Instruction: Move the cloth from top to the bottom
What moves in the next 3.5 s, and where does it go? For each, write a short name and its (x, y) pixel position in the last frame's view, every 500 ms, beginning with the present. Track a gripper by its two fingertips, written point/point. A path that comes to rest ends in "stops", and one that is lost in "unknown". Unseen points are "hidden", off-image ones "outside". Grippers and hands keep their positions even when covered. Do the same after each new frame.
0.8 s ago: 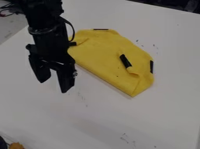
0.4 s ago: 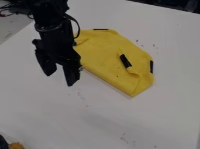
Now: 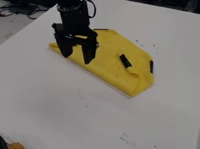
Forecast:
yellow cloth: (110, 58) (110, 58) (110, 58) (108, 64) (104, 79) (99, 95) (92, 104) (89, 107)
black robot gripper: (67, 57)/(87, 64) (82, 49)/(101, 54) (88, 52)/(105, 56) (86, 60)/(103, 64) (80, 74)/(98, 78) (73, 90)/(93, 94) (68, 91)/(89, 96) (67, 73)/(89, 79)

